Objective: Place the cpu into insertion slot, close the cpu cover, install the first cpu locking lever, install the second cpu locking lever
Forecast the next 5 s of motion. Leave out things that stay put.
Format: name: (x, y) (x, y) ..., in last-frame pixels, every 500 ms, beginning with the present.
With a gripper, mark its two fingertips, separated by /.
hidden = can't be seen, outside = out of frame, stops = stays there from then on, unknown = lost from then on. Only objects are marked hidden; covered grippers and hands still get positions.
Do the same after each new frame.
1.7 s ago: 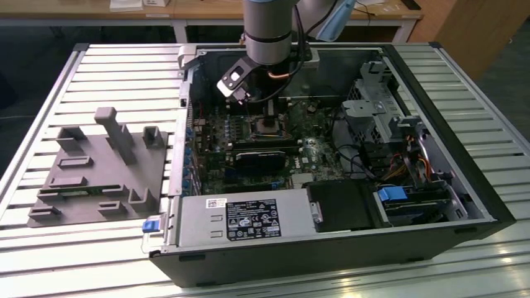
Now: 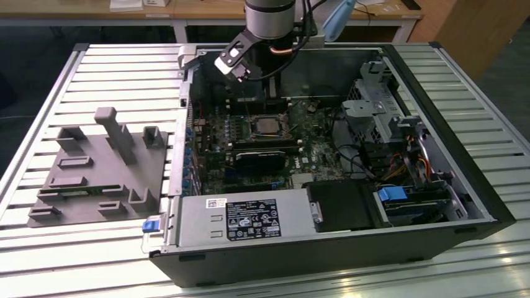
gripper: (272, 113)/(272, 113) (272, 113)/(272, 113) (272, 113)/(272, 113) (272, 113)/(272, 113) (272, 111)/(272, 111) (272, 110)/(272, 110) (273, 110)/(273, 110) (278, 110)/(278, 110) (284, 110)/(284, 109) (291, 109)/(291, 109) (298, 109)/(298, 109)

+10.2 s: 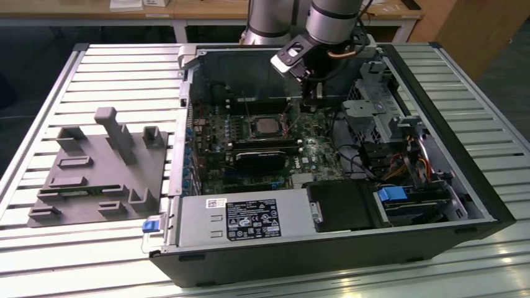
metal cpu locking lever: (294, 123) (292, 121) (290, 121) (288, 120) (287, 120) (286, 119) (285, 119) (284, 119) stops
gripper: (304, 114)/(304, 114) (301, 115)/(301, 114) (297, 115)/(297, 115) (293, 115)/(293, 115) (291, 115)/(291, 115) (289, 115)/(289, 115) (288, 116)/(288, 116) (284, 116)/(284, 116) (281, 118)/(281, 118) (277, 119)/(277, 119) (275, 120)/(275, 120)

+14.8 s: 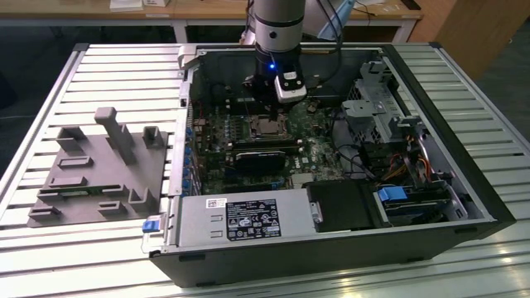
gripper: (275, 122)/(275, 122) (275, 122)/(275, 122) (275, 122)/(275, 122) (274, 122)/(274, 122) (271, 122)/(271, 122) (267, 124)/(267, 124) (264, 125)/(264, 125) (261, 127)/(261, 127) stops

